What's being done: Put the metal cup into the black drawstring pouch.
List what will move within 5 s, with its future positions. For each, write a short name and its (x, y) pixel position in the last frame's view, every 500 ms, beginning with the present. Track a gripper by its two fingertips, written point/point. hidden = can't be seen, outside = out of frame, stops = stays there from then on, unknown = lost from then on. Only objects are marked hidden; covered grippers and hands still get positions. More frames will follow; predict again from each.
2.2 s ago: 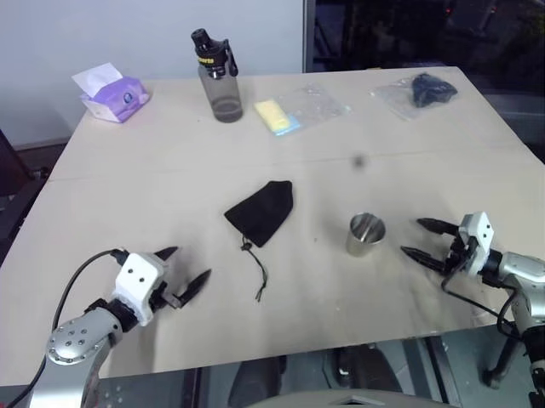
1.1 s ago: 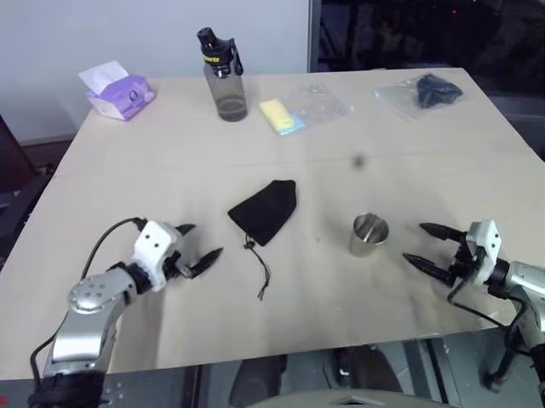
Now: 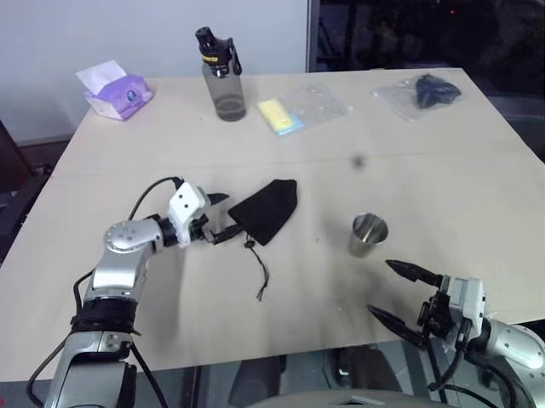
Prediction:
black drawstring pouch: (263, 212) (267, 203) (271, 192) (272, 189) (281, 195) (300, 198) (307, 187) (289, 145) (299, 153) (309, 161) (307, 152)
metal cup: (367, 235) (368, 235) (368, 235) (376, 227) (352, 206) (295, 199) (290, 201) (315, 181) (311, 186) (307, 191) (312, 176)
left gripper: (230, 196)/(244, 226) (236, 188)/(245, 209) (243, 177)/(246, 188) (246, 178)/(246, 182) (260, 184)/(259, 189) (287, 180)/(285, 185) (295, 181)/(292, 185) (301, 175)/(298, 179) (302, 166)/(300, 170) (303, 157)/(301, 162) (309, 157)/(307, 162)
right gripper: (385, 261)/(367, 305) (380, 252)/(366, 292) (375, 238)/(365, 273) (375, 225)/(369, 248) (346, 213)/(339, 222) (289, 208)/(282, 217) (285, 209)/(281, 218) (304, 183)/(307, 200) (302, 190)/(302, 203) (301, 196)/(297, 205) (305, 179)/(301, 187)

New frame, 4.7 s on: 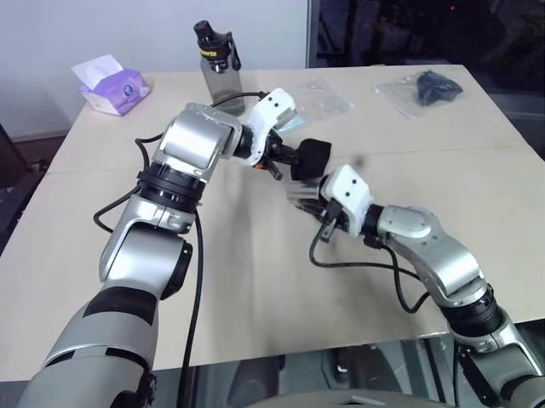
black drawstring pouch: (311, 162) (305, 150) (303, 159) (302, 167) (307, 168) (298, 174) (300, 166) (300, 165) (301, 165) (304, 155) (333, 148)
metal cup: (308, 190) (314, 172) (318, 173) (316, 179) (313, 173) (313, 182) (320, 173) (322, 172) (323, 172) (328, 165) (339, 152)
left gripper: (303, 156)/(301, 160) (311, 158)/(309, 163) (313, 159)/(311, 163) (313, 161)/(312, 165) (313, 167)/(312, 172) (313, 161)/(312, 166) (316, 150)/(316, 154) (315, 150)/(315, 154) (315, 150)/(315, 153) (314, 147)/(314, 150) (321, 141)/(322, 145)
right gripper: (302, 196)/(297, 204) (307, 174)/(303, 182) (312, 175)/(307, 183) (312, 181)/(305, 190) (307, 170)/(300, 178) (318, 173)/(294, 202) (340, 168)/(316, 200) (351, 159)/(334, 180) (362, 149)/(353, 161) (379, 114)/(375, 118) (388, 38)/(382, 43)

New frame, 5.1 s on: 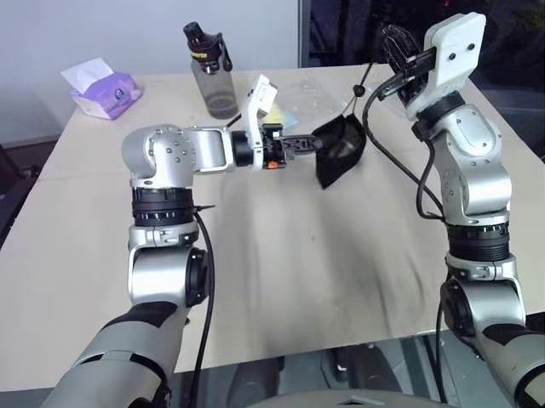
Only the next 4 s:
black drawstring pouch: (340, 149) (350, 148) (322, 148) (310, 154) (308, 155) (306, 155) (319, 161) (380, 171) (367, 192)
left gripper: (323, 140)/(324, 145) (324, 131)/(328, 134) (328, 111)/(337, 122) (327, 125)/(339, 139) (324, 123)/(333, 134) (321, 120)/(327, 129) (309, 123)/(316, 131) (271, 139)/(286, 154) (229, 190)/(247, 206)
right gripper: (388, 25)/(382, 31) (380, 29)/(373, 34) (343, 41)/(338, 47) (321, 46)/(317, 52) (324, 34)/(319, 40) (326, 22)/(320, 28) (361, 0)/(354, 4) (372, 0)/(360, 6) (378, 125)/(360, 141)

